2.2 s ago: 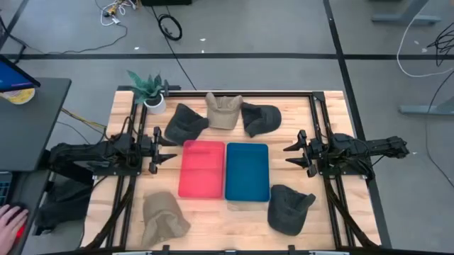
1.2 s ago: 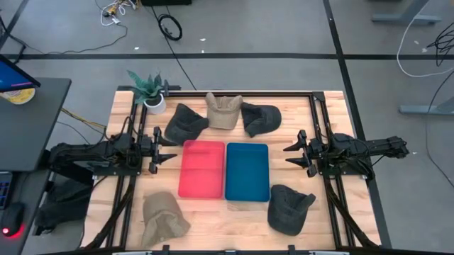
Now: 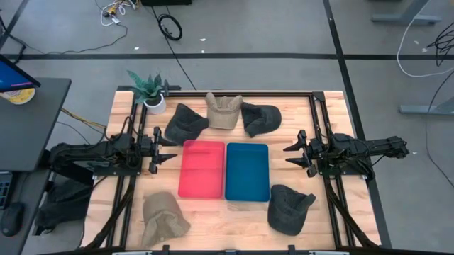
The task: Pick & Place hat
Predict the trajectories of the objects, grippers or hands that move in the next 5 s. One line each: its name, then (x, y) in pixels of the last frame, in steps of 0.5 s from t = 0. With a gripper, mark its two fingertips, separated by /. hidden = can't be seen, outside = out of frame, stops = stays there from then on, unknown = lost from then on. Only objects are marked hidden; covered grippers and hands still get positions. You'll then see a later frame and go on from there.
robot's right gripper: (285, 160)/(283, 151) (285, 160)/(283, 151) (285, 158)/(283, 149) (302, 144)/(303, 133) (349, 128)/(346, 116) (376, 146)/(370, 132) (387, 139)/(376, 124) (387, 134)/(371, 119) (350, 129)/(336, 116) (317, 137)/(311, 127) (289, 153)/(288, 144)

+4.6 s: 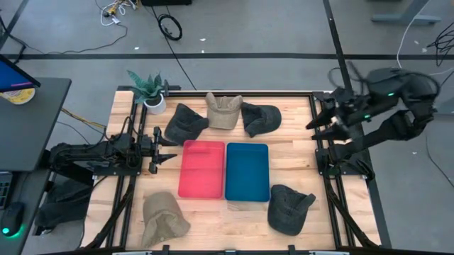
robot's right gripper: (310, 138)/(305, 129) (286, 158)/(286, 149) (288, 188)/(289, 178) (291, 204)/(294, 193) (292, 208)/(296, 198) (291, 205)/(295, 196) (287, 212)/(290, 203) stops

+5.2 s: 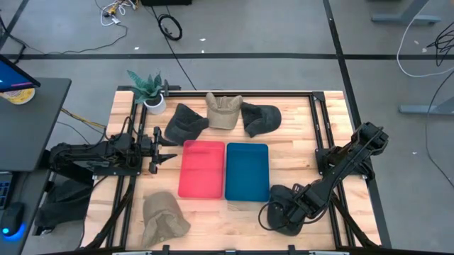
dark gray cap: (288, 210) (291, 215) (293, 220) (279, 206) (263, 190) (248, 175) stops
robot's right gripper: (286, 215)/(287, 210) (291, 217)/(291, 217) (292, 221)/(292, 221) (280, 207)/(280, 207) (259, 180)/(259, 180) (249, 176)/(249, 176) (247, 180)/(247, 179) (247, 181)/(247, 177) (248, 174)/(249, 164) (244, 150)/(250, 144) (252, 125)/(258, 121)

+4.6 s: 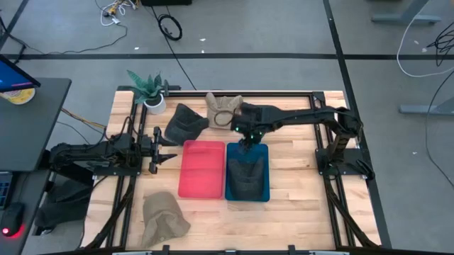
dark gray cap: (260, 119) (260, 119) (260, 119) (262, 120) (262, 120) (256, 125) (250, 130) (248, 148) (245, 166) stops
robot's right gripper: (244, 146)/(250, 141) (253, 122)/(260, 119) (255, 112)/(262, 110) (263, 116)/(269, 114) (265, 115)/(266, 115) (266, 104)/(266, 104) (256, 124)/(256, 124) (252, 150)/(252, 150) (248, 160)/(248, 160) (246, 164)/(246, 164) (246, 163)/(246, 163)

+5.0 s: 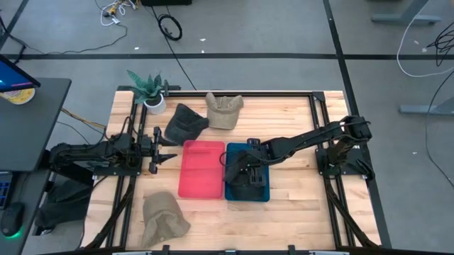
robot's right gripper: (246, 163)/(246, 163) (246, 164)/(246, 163) (245, 167)/(246, 159) (243, 159)/(244, 148) (228, 139)/(230, 127) (223, 129)/(227, 118) (233, 124)/(236, 115) (237, 110)/(241, 102) (234, 101)/(239, 91) (227, 105)/(230, 96) (225, 114)/(227, 106)

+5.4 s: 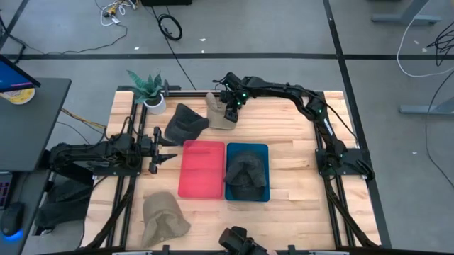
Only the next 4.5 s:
tan cap: (222, 111) (222, 110) (220, 107) (209, 130) (198, 164) (203, 170) stops
robot's right gripper: (225, 118)/(226, 110) (225, 113)/(225, 112) (228, 104)/(228, 104) (215, 135)/(215, 135) (202, 167)/(202, 167) (207, 172)/(207, 172) (207, 173)/(207, 171) (205, 175)/(204, 166) (204, 164)/(203, 152) (207, 145)/(207, 134)

